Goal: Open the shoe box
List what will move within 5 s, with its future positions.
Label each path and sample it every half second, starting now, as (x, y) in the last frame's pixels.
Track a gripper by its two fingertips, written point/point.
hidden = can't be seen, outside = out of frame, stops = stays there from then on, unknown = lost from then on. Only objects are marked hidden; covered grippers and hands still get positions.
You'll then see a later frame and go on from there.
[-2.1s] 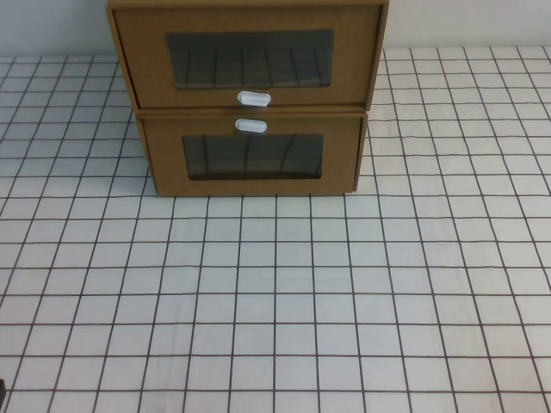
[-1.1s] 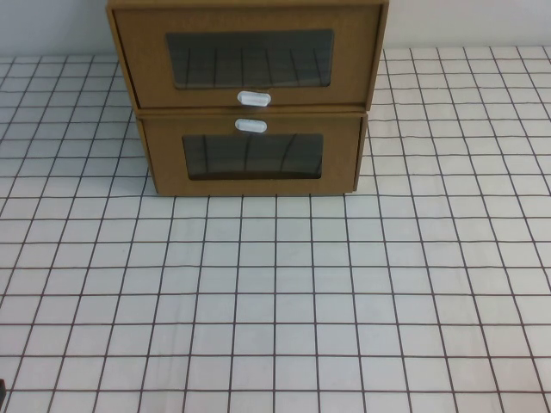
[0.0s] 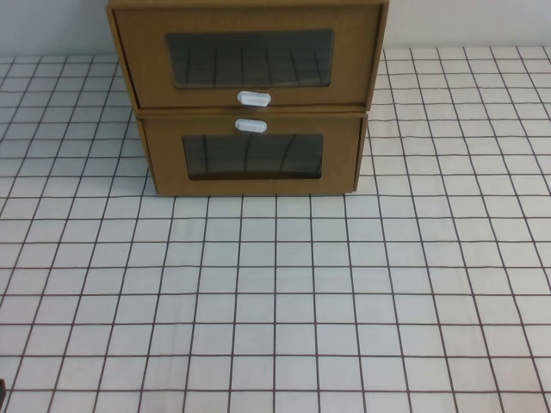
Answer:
left gripper: (0, 379)/(3, 382) (15, 312)/(18, 319) (30, 245)/(32, 257) (45, 177)/(46, 194) outside outside outside outside outside outside outside

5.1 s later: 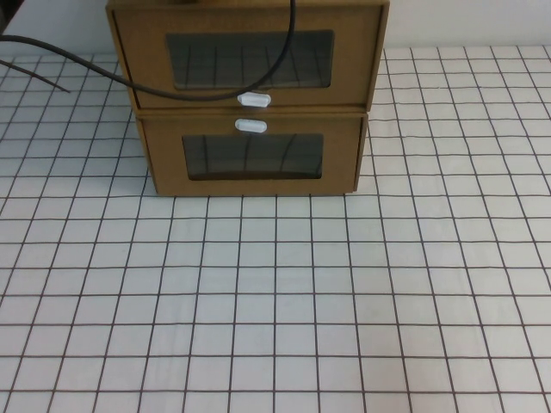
brown cardboard shoe box drawer with window: (250, 57) (250, 57) (250, 57) (250, 57) (251, 59) (251, 60) (252, 65) stops
right gripper: outside (541, 256)/(540, 276) (426, 203)/(427, 224) (322, 188)/(317, 207) (266, 146)/(260, 165) (262, 117)/(256, 137) (256, 107)/(252, 127) (253, 105)/(249, 124) (251, 103)/(248, 121) stops

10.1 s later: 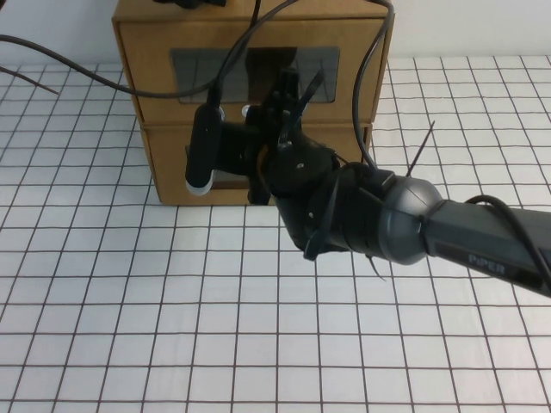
brown cardboard shoe box drawer with window: (254, 72) (252, 81) (251, 97) (253, 114) (249, 120) stops
left gripper: (184, 7)/(194, 8) (184, 4)/(194, 5) outside outside outside outside outside outside (2, 297)/(10, 306) (6, 308)/(16, 316) (13, 327)/(25, 332)
right gripper: (256, 106)/(253, 120) (251, 121)/(249, 136) (253, 155)/(251, 169) (255, 195)/(253, 210) (264, 204)/(261, 225) (283, 186)/(278, 211) (297, 168)/(291, 194) outside outside outside outside

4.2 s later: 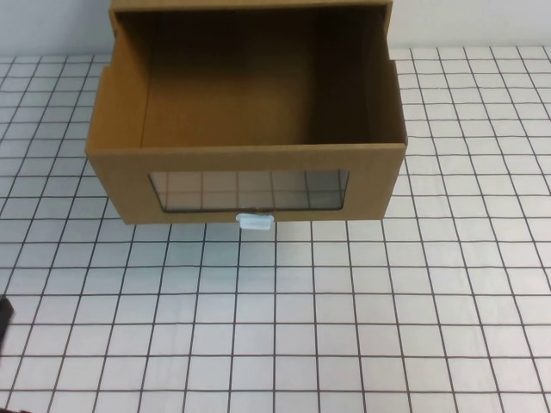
left gripper: (2, 297)/(10, 306) (9, 315)/(20, 322) (16, 334)/(29, 339) (19, 342)/(33, 345) (19, 342)/(33, 345) (19, 342)/(33, 345) (18, 341)/(32, 344) (15, 338)/(29, 342) outside (0, 374)/(4, 376) (0, 379)/(5, 381)

